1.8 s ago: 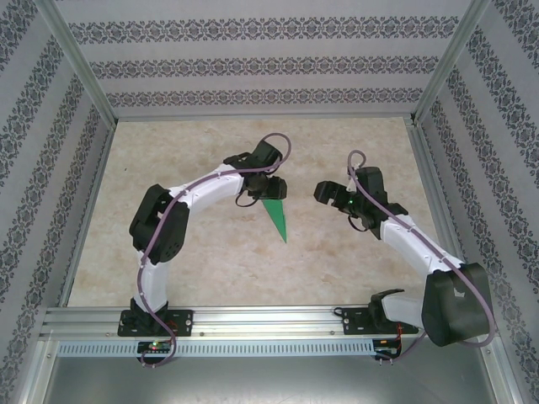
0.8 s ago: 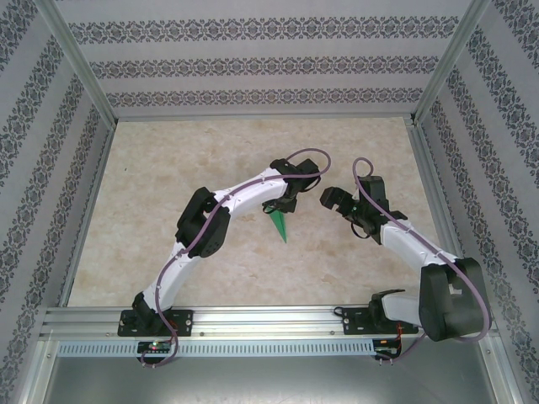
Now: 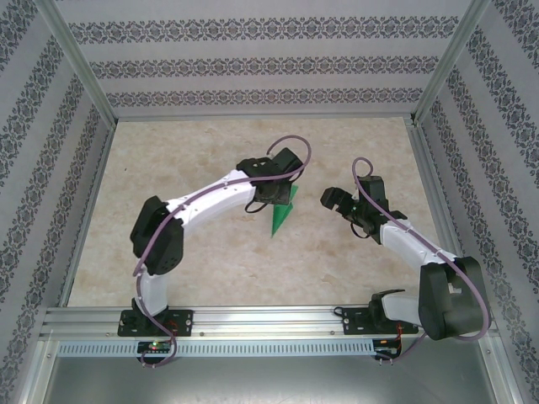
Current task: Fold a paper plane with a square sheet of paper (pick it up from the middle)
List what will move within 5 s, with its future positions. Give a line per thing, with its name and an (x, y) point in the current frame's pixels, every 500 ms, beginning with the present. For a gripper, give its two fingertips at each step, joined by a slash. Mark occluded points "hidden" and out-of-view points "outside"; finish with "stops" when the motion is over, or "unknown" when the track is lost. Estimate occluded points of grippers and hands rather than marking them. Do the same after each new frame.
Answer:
green paper plane: (284, 205) (283, 212) (273, 220) (272, 220) (273, 220) (275, 220) stops
robot's left gripper: (273, 195)/(274, 195) (274, 206)/(274, 206) (266, 216)/(266, 216) stops
robot's right gripper: (325, 197)/(345, 209) (299, 200)/(317, 208) (269, 207)/(282, 211) (267, 211)/(275, 214) (271, 216)/(281, 219) (273, 214)/(278, 216) (274, 219)/(282, 221) (270, 223)/(281, 226) (271, 227)/(284, 230) stops

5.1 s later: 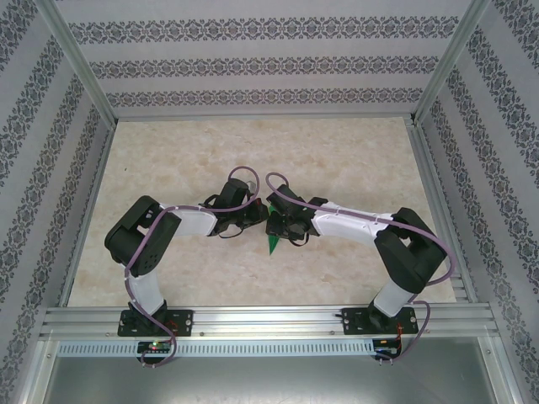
green paper plane: (277, 221) (277, 221) (277, 221) (276, 221) (277, 221) (279, 218) (282, 215) (282, 216) (282, 213) (274, 198) (268, 185)
robot's left gripper: (268, 214)/(268, 214) (268, 214)/(268, 214) (267, 215)/(267, 215) (267, 215)/(267, 215) (267, 215)/(267, 215) (251, 207)/(258, 203) (220, 210)/(238, 200) (215, 214)/(236, 203) (210, 218)/(234, 206) (201, 216)/(226, 204) (200, 217)/(225, 205)
robot's right gripper: (271, 231)/(281, 233) (271, 234)/(281, 236) (268, 233)/(281, 236) (269, 234)/(279, 236) (272, 234)/(277, 235) (281, 233)/(282, 233) (282, 225)/(285, 225) (283, 230)/(287, 229) (284, 227)/(285, 227) (271, 193)/(273, 193) (270, 198)/(273, 198)

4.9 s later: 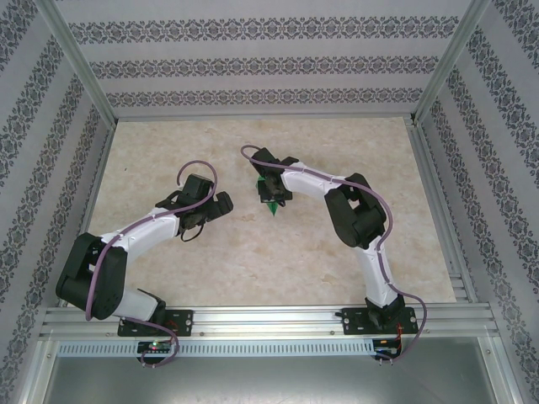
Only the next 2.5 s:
robot's left gripper: (200, 217)/(225, 205) (199, 217)/(224, 205) (175, 185)/(203, 172) (139, 195)/(170, 185) (149, 195)/(179, 191) (160, 190)/(188, 190)
robot's right gripper: (270, 199)/(273, 199) (266, 196)/(275, 196) (277, 147)/(306, 151) (374, 168)/(405, 180) (368, 179)/(398, 187) (362, 175)/(391, 181)

